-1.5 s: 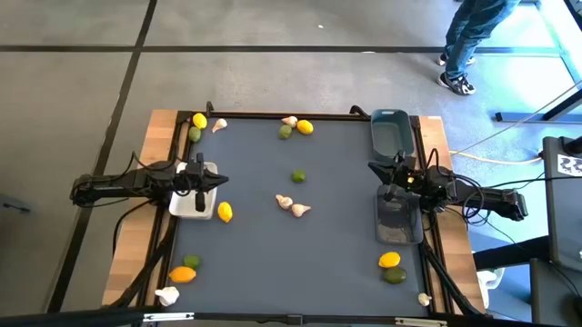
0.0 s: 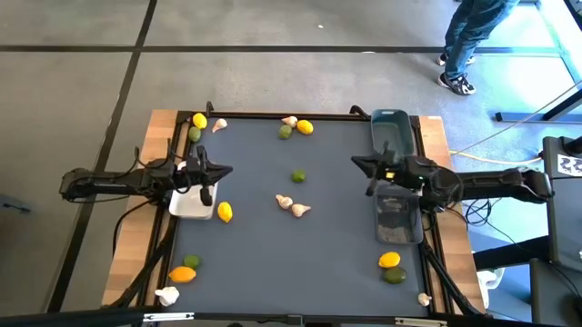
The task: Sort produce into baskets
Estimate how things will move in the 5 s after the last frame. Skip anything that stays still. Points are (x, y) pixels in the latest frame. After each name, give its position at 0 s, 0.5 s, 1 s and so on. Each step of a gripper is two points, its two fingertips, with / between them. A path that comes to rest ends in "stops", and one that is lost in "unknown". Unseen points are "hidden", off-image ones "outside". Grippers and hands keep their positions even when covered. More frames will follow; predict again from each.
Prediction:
small green lime: (298, 176) (298, 176) (298, 176) (298, 176) (298, 176) (301, 173) (309, 167) (336, 156) (356, 146) (375, 138) (383, 143)
robot's right gripper: (349, 159)/(349, 158) (319, 154)/(319, 154) (298, 164)/(300, 158) (297, 175)/(303, 161) (296, 180)/(301, 167) (297, 178)/(299, 171) (306, 169)/(309, 162) (334, 155)/(338, 148) (362, 144)/(367, 137) (375, 139)/(380, 134) (380, 142)/(386, 139)

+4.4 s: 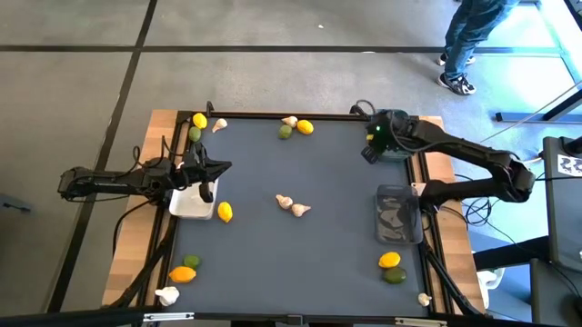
small green lime: (372, 138) (383, 142) (383, 148) stops
robot's right gripper: (372, 141)/(378, 136) (380, 141)/(387, 137) (378, 145)/(383, 142) (378, 145)/(384, 142) (377, 146)/(386, 140) (372, 140)/(381, 135) (343, 151)/(348, 143) (327, 186)/(329, 175) (317, 204)/(317, 193) (310, 214)/(309, 203) (308, 211)/(308, 203)

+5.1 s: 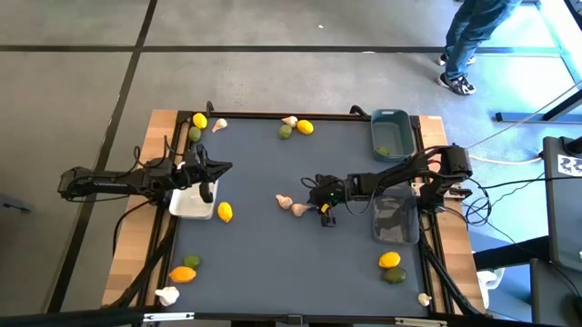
round garlic bulb: (299, 210) (298, 208) (298, 207) (298, 208) (298, 208) (298, 205) (298, 200) (297, 194) (293, 189) (290, 184) (290, 184)
robot's left gripper: (233, 165)/(233, 166) (233, 165)/(233, 166) (232, 165)/(233, 165) (232, 164)/(233, 166) (232, 162)/(233, 168) (232, 162)/(233, 168) (232, 162)/(233, 168) (235, 161)/(236, 168) (239, 159)/(240, 169) (253, 156)/(255, 171) (269, 163)/(270, 179)
robot's right gripper: (308, 209)/(308, 204) (308, 207)/(308, 206) (309, 204)/(309, 204) (309, 200)/(309, 200) (307, 210)/(306, 202) (305, 210)/(304, 203) (305, 206)/(305, 205) (304, 195)/(304, 194) (297, 189)/(297, 187) stops

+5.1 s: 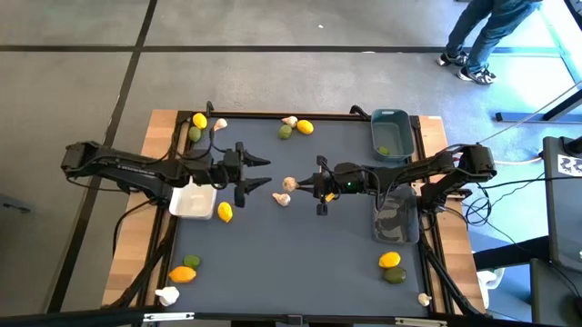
round garlic bulb: (290, 184) (290, 183) (290, 183) (288, 178) (286, 175) (285, 174) (283, 175) (278, 175) (251, 171) (227, 172) (214, 173)
robot's left gripper: (271, 165)/(272, 180) (281, 169)/(282, 185) (282, 169)/(283, 185) (282, 169)/(282, 185) (282, 169)/(283, 185) (288, 168)/(289, 184) (289, 171)/(289, 180) (284, 171)/(285, 181) (255, 167)/(257, 176) (228, 171)/(232, 178) (209, 172)/(215, 177)
robot's right gripper: (296, 187)/(296, 186) (296, 187)/(296, 186) (296, 187)/(296, 186) (292, 183)/(293, 181) (291, 180)/(291, 178) (289, 180)/(289, 178) (286, 182)/(286, 180) (289, 193)/(289, 182) (307, 201)/(306, 191) (310, 193)/(312, 183) (310, 193)/(312, 183)

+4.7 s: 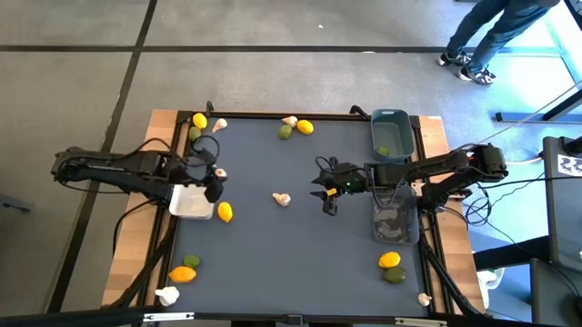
round garlic bulb: (219, 174) (211, 171) (208, 175) (206, 179) stops
robot's left gripper: (221, 173)/(226, 179) (206, 170)/(213, 175) (205, 171)/(212, 176) (200, 179)/(207, 184) (201, 178)/(209, 185) (210, 176)/(218, 184) (227, 182)/(232, 192) (232, 206)/(232, 218) (235, 206)/(234, 220) (229, 208)/(223, 222) (227, 209)/(221, 221)

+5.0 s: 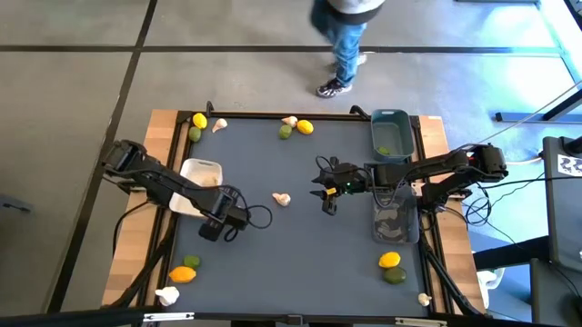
robot's left gripper: (227, 209)/(221, 221) (229, 211)/(225, 220) (246, 212)/(243, 223) (263, 204)/(262, 215) (292, 198)/(292, 210) (305, 191)/(307, 203) (311, 193)/(313, 205) stops
robot's right gripper: (310, 192)/(313, 182) (310, 192)/(313, 182) (310, 192)/(313, 182) (313, 206)/(313, 197) (320, 214)/(320, 203) (306, 213)/(306, 201) (302, 210)/(301, 198) stops

